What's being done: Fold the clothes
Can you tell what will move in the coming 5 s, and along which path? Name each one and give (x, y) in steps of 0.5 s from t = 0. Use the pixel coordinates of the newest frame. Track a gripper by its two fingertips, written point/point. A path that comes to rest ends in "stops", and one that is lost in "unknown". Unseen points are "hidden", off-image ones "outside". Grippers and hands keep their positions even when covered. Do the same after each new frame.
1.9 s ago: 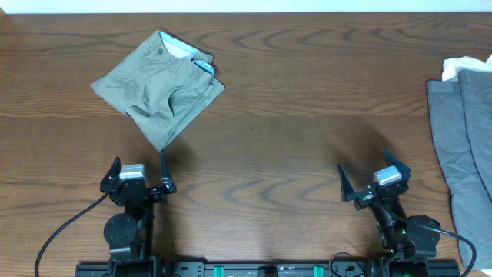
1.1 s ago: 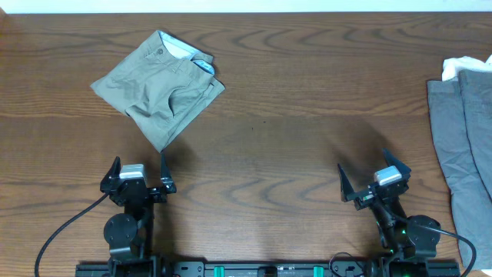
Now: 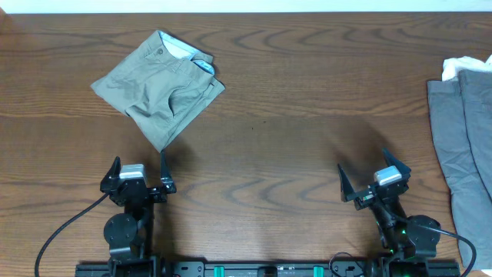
robot's left gripper: (121, 158)/(162, 155) (121, 158)/(162, 155) (121, 158)/(162, 155) (126, 156)/(167, 154) (127, 145)/(168, 143) (124, 106)/(165, 98) (135, 102)/(173, 94) stops
robot's right gripper: (339, 164)/(379, 149) (339, 164)/(379, 149) (336, 166)/(375, 149) (334, 166)/(373, 149) (342, 145)/(379, 132) (342, 111)/(377, 114) (450, 67)/(479, 89) (461, 77)/(485, 96) (473, 93)/(476, 96) outside (442, 85)/(451, 90)

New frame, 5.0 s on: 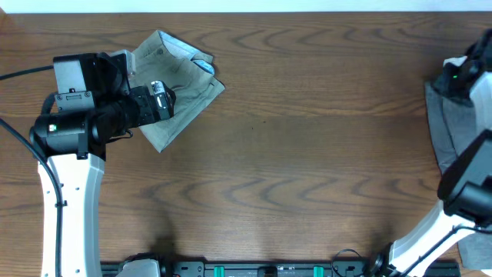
grey shorts: (470, 158) (470, 158) (465, 145) (458, 131) (397, 125) (368, 128) (362, 127) (361, 127) (365, 123) stops
robot's left gripper: (136, 103)/(174, 95) (136, 104)/(174, 96) (136, 103)/(174, 95) (136, 102)/(174, 94) (128, 98)/(169, 91) (133, 101)/(173, 94) (206, 89)/(241, 96) (238, 99)/(268, 108) stops
robot's right gripper: (442, 85)/(451, 90) (419, 93)/(447, 106) (441, 103)/(441, 103) (475, 46)/(475, 46) (311, 65)/(311, 65) (277, 90)/(292, 86) (372, 99)/(399, 109) (393, 150)/(414, 171) (400, 160)/(412, 178) (395, 169)/(410, 187) (413, 156)/(426, 174)

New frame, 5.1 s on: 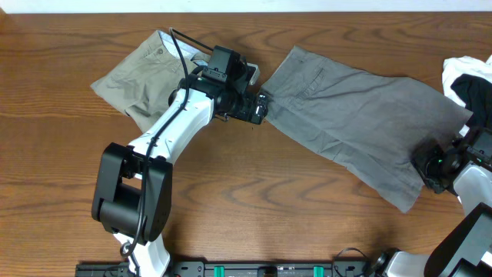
grey shorts: (367, 122) (366, 122) (364, 131) (364, 131) (363, 134) (336, 136) (322, 137) (321, 137) (321, 137) (324, 137) (324, 144)
robot's left gripper: (237, 102)/(267, 111) (238, 101)/(267, 110) (238, 95)/(268, 104) (248, 99)/(276, 100) (257, 111)/(258, 111) (221, 116)/(222, 116) (215, 117)/(216, 117) (201, 118)/(223, 116) (212, 114)/(238, 112) (237, 114)/(257, 110) (242, 130)/(243, 130)
robot's right gripper: (415, 159)/(421, 169) (425, 150)/(425, 150) (413, 188)/(415, 191) (399, 186)/(412, 204) (403, 179)/(416, 196) (406, 181)/(407, 183) (385, 157)/(387, 159) (379, 144)/(381, 146) (374, 164)/(375, 165) (377, 165)/(378, 166) (378, 167)/(379, 168)

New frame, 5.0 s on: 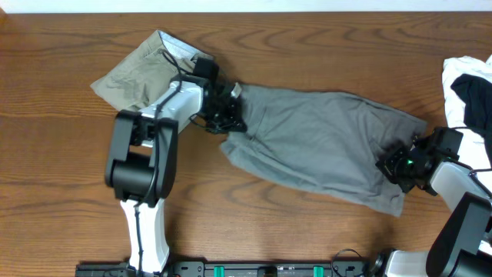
grey shorts: (324, 144) (265, 123) (274, 135) (277, 134) (277, 134) (277, 122) (215, 93) (170, 79) stops
robot's left gripper: (242, 130)/(243, 130) (237, 91)/(238, 91) (285, 124)/(299, 134) (217, 95)/(248, 102) (225, 139)/(250, 136) (258, 140)/(258, 140) (177, 61)/(177, 61) (117, 97)/(135, 87) (101, 84)/(148, 80) (79, 107)/(133, 100) (79, 107)/(133, 100)
robot's right gripper: (378, 167)/(379, 168) (386, 172)/(387, 174) (386, 173)/(387, 175) (373, 156)/(376, 158) (349, 143)/(353, 143) (349, 142)/(353, 143) (350, 142)/(354, 143) (352, 141)/(357, 143) (372, 111)/(385, 110) (357, 129)/(390, 118) (345, 134)/(374, 108)

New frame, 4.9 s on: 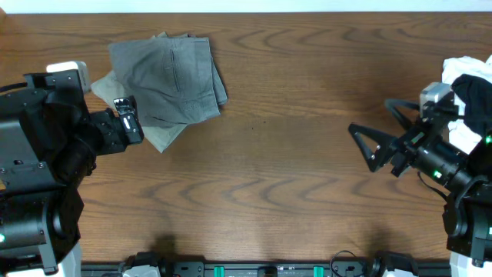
robot's left gripper: (79, 107)/(133, 100) (79, 107)/(133, 100) (79, 107)/(133, 100) (79, 107)/(133, 100) (79, 107)/(133, 100) (79, 107)/(133, 100) (79, 107)/(133, 100) (79, 107)/(133, 100) (80, 109)/(134, 101) (68, 124)/(123, 115) (101, 161)/(147, 154)
robot's right gripper: (349, 128)/(380, 104) (348, 128)/(381, 102) (355, 169)/(403, 136) (348, 172)/(392, 151) (346, 165)/(388, 148) stops

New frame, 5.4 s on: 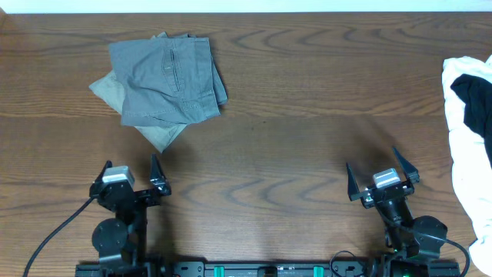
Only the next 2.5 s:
robot's left gripper: (112, 161)/(154, 154) (124, 158)/(164, 154) stops

